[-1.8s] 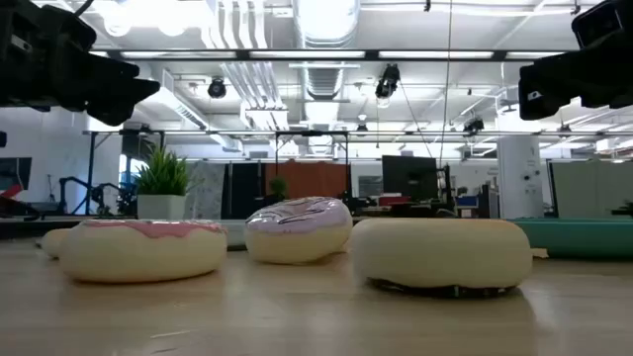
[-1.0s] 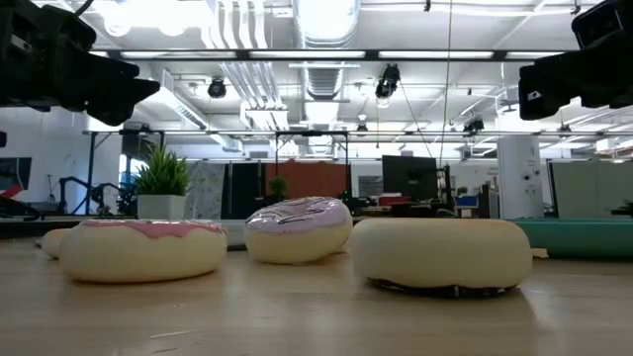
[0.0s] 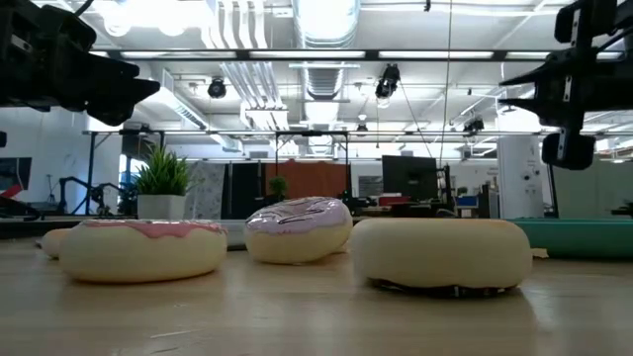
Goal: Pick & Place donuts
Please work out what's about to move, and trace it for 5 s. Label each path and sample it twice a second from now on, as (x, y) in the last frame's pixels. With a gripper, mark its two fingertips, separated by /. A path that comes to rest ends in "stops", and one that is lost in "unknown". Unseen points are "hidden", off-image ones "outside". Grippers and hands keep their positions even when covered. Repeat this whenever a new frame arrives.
small red-iced donut: hidden hidden hidden hidden hidden hidden (572, 115) (543, 117) (513, 118) (508, 117) (504, 117)
robot's left gripper: (154, 95)/(138, 84) (154, 95)/(138, 84) (154, 96)/(138, 84) (154, 96)/(138, 85) (154, 96)/(138, 85) (154, 96)/(138, 85) (154, 96)/(138, 85) (154, 97)/(138, 85) (155, 36)/(141, 7) (175, 58)/(169, 32) (234, 108)/(239, 83)
robot's right gripper: (498, 88)/(498, 100) (544, 64)/(543, 83) outside outside outside outside outside (530, 121)/(531, 121) (515, 101)/(515, 102) (509, 105)/(509, 105) (506, 103)/(506, 104)

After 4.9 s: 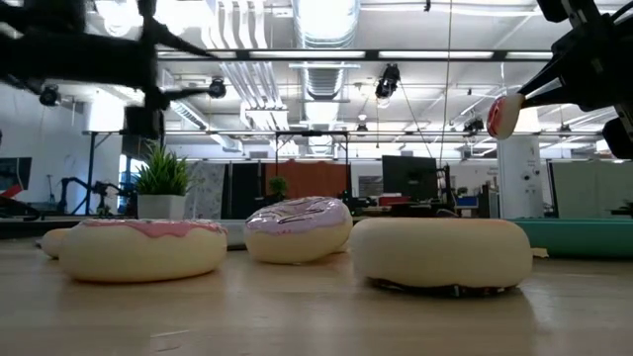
small red-iced donut: (504, 117) (503, 120) (521, 170) (514, 199) (493, 198) (475, 200) (480, 214) (491, 222) hidden hidden hidden
green plate: (534, 237) (534, 237) (534, 237) (547, 231) (542, 233) (534, 237) stops
robot's left gripper: (221, 92)/(224, 67) (299, 89)/(304, 62) (321, 97)/(329, 70) (320, 94)/(326, 67) (318, 97)/(325, 70) (318, 96)/(325, 69) (317, 97)/(324, 70) (317, 98)/(324, 70) (317, 98)/(324, 71) (305, 116)/(313, 90) (243, 123)/(251, 94)
robot's right gripper: (508, 104)/(509, 105) (503, 104)/(504, 104) (525, 163)/(526, 164) (513, 201)/(514, 202) (506, 192)/(507, 192) (472, 197)/(473, 198) (471, 204)/(475, 207) (497, 212)/(515, 223) (513, 178)/(528, 185) (490, 145)/(475, 152) (417, 207)/(397, 203)

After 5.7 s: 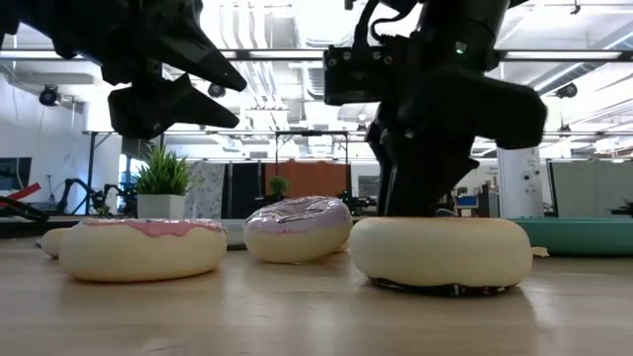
small blue-iced donut: hidden hidden (414, 153) (400, 112) (395, 105) (390, 98) (415, 121) (461, 163) (506, 206) hidden hidden
robot's left gripper: (234, 116)/(242, 87) (234, 118)/(241, 91) (241, 111)/(248, 86) (336, 76)/(350, 60) (365, 90)/(385, 77) (374, 97)/(393, 84) (382, 103)/(384, 102) (421, 141)/(422, 141) (478, 202)/(478, 202) (457, 207)/(459, 218) (358, 134)/(357, 136)
robot's right gripper: (390, 237)/(384, 230) (405, 250)/(405, 249) (414, 145)/(414, 145) (381, 82)/(381, 83) (385, 82)/(386, 83) (386, 85)/(387, 86) (402, 94)/(408, 105) (458, 40)/(470, 63) (459, 19)/(471, 42) (461, 22)/(472, 44) (473, 42)/(483, 66)

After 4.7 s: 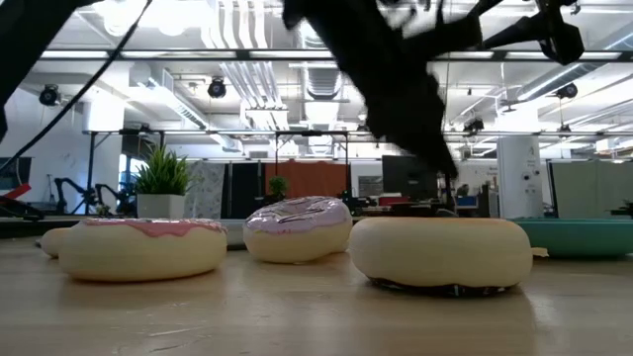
large purple-iced donut: (298, 230) (298, 230) (291, 232) (283, 234) (273, 198) (261, 153) (261, 182) (260, 210) (249, 213) (237, 212) (237, 215)
robot's left gripper: (442, 161)/(444, 168) (291, 143)/(289, 141) (201, 140)/(197, 130) (174, 136)/(169, 126) (160, 134)/(155, 125) (151, 119)/(147, 109) (159, 61)/(159, 47) (149, 66)/(148, 52) (148, 67)/(147, 54) (140, 83)/(140, 72) (135, 86)/(135, 74)
robot's right gripper: (463, 26)/(475, 49) (471, 77)/(482, 100) (392, 154)/(408, 178) (314, 182)/(335, 208) (303, 217)/(326, 238) (296, 147)/(297, 147) (260, 185)/(260, 186) (276, 197)/(289, 202) (258, 188)/(276, 199) (245, 171)/(260, 188) (331, 167)/(317, 176)

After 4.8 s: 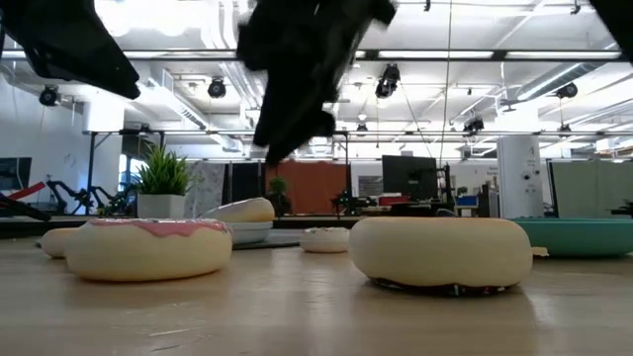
large chocolate-iced donut: (441, 256) (441, 256) (441, 256) (441, 256) (432, 254) (351, 148) (301, 74) (301, 70) (301, 65) (298, 58) (289, 71)
robot's left gripper: (135, 86)/(135, 75) (136, 85)/(135, 75) (135, 88)/(134, 78) (134, 87)/(133, 75) (134, 90)/(133, 79) (136, 86)/(135, 75) (204, 45)/(207, 36) (245, 35)/(262, 36) (267, 44)/(286, 46) (279, 62)/(298, 64) (283, 69)/(284, 70)
robot's right gripper: (263, 143)/(271, 159) (429, 165)/(384, 167) (556, 189)/(467, 181) (551, 258)/(461, 234) (461, 266)/(453, 265) (339, 99)/(339, 101) (315, 54)/(315, 55) (309, 45)/(309, 46) (310, 54)/(310, 55) (307, 49)/(307, 50) (301, 59)/(303, 67)

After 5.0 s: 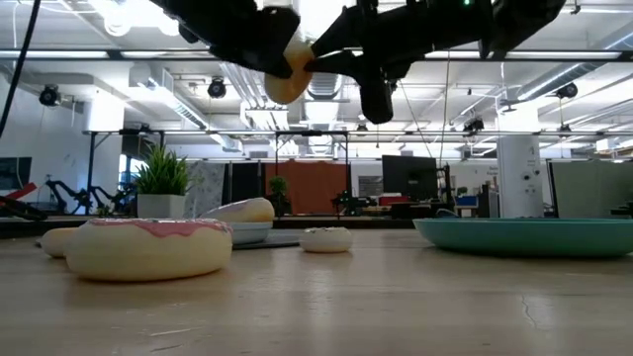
large chocolate-iced donut: (289, 71) (203, 149) (196, 170) (189, 191) (183, 209) (184, 214) (184, 218) stops
large pink-iced donut: (148, 250) (148, 250) (148, 250) (148, 250) (148, 250) (148, 250) (148, 250) (155, 249) (162, 248) (152, 170) (155, 171)
robot's left gripper: (283, 69)/(284, 70) (197, 143)/(197, 143) (189, 188)/(188, 189) (188, 202)/(184, 208) (183, 188)/(174, 196) (160, 136)/(145, 139) (90, 152)/(39, 158) (131, 199)/(81, 224) (153, 251)/(127, 269) (157, 108)/(157, 108) (157, 171)/(157, 171)
robot's right gripper: (301, 59)/(303, 67) (358, 45)/(370, 72) (369, 51)/(380, 75) (368, 52)/(380, 75) (368, 50)/(379, 74) (383, 52)/(392, 78) (409, 42)/(411, 75) (377, 27)/(379, 67) (380, 22)/(383, 59) (376, 30)/(380, 65) (373, 35)/(376, 68)

